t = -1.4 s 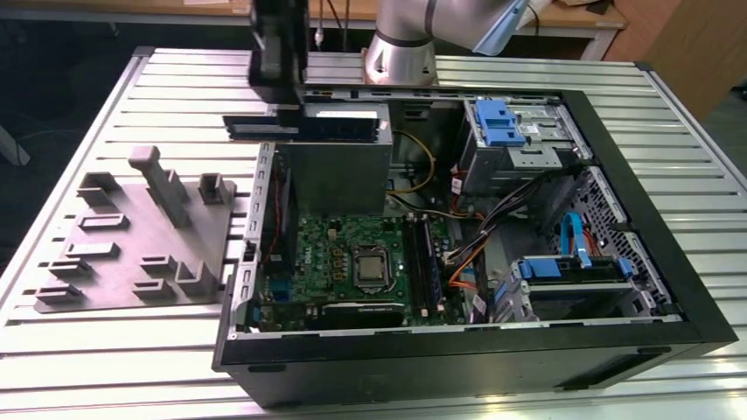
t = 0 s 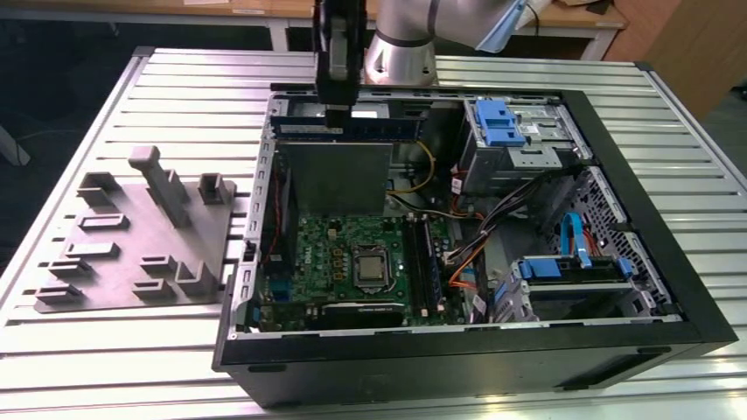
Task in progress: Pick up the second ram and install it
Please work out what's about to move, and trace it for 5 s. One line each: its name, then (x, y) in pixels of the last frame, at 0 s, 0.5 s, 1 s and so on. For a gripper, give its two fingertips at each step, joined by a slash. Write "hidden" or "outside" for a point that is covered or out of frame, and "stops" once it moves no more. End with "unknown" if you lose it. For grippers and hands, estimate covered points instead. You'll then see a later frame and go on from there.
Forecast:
RAM stick: (345, 129) (354, 130) (362, 130) (370, 131) (370, 138) (370, 146) (369, 153) (368, 160) (368, 166) (370, 173) (371, 178)
gripper: (336, 122)/(336, 123) (351, 123)/(351, 124) (360, 123)/(360, 124) (360, 124)/(360, 125) (360, 132)/(360, 133) (360, 139)/(360, 140) (360, 146)/(360, 147) (360, 153)/(360, 154) (360, 160)/(360, 161) (361, 166)/(361, 167) (362, 173)/(362, 174)

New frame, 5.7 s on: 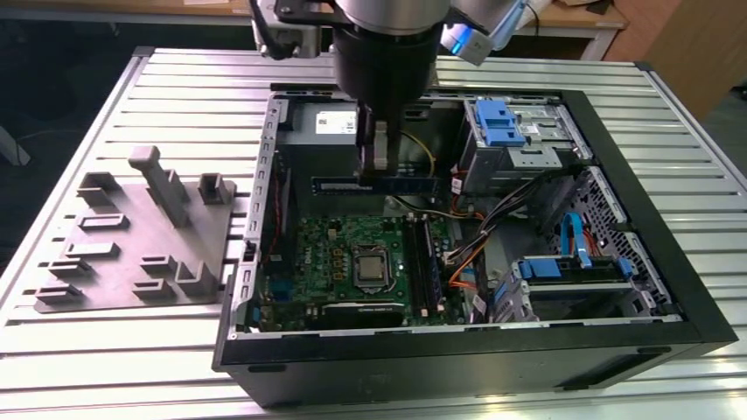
RAM stick: (375, 187) (378, 192) (379, 197) (378, 202) (377, 209) (376, 213) stops
gripper: (368, 181)/(368, 182) (372, 186)/(372, 187) (372, 192)/(372, 193) (371, 197)/(371, 198) (371, 203)/(371, 204) (371, 209)/(371, 210) stops

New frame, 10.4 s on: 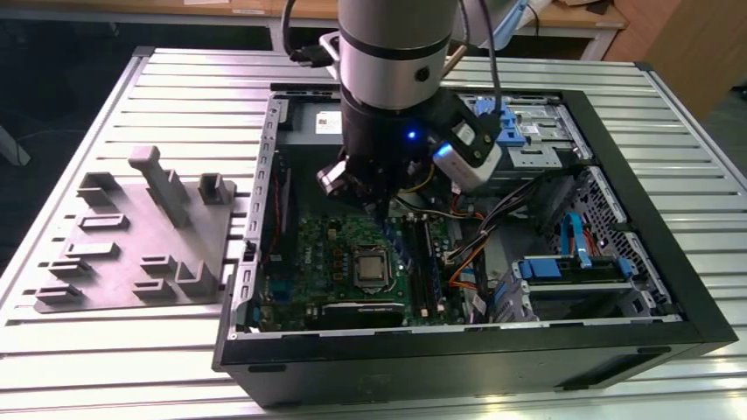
RAM stick: (381, 220) (381, 221) (381, 222) (381, 222) (381, 222) (383, 222) (389, 222) (396, 222) (403, 223) (415, 223) (426, 224)
gripper: (379, 213)/(378, 213) (379, 214)/(378, 214) (380, 214)/(379, 214) (380, 215)/(379, 215) (381, 216)/(380, 216) (382, 217)/(380, 217) (382, 217)/(380, 217) (388, 217)/(387, 217) (400, 217)/(399, 217) (413, 217)/(412, 217) (426, 217)/(424, 217)

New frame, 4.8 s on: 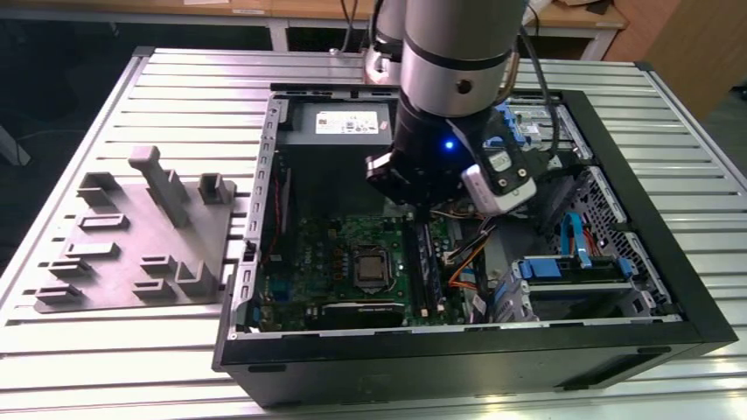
RAM stick: (423, 224) (430, 225) (432, 228) (431, 233) (430, 238) (429, 241) (428, 243) (427, 246) stops
gripper: (421, 217)/(420, 217) (430, 217)/(428, 218) (430, 220)/(428, 220) (428, 224)/(427, 224) (427, 228)/(426, 228) (427, 229)/(426, 229) (426, 232)/(425, 232) (426, 232)/(425, 232) stops

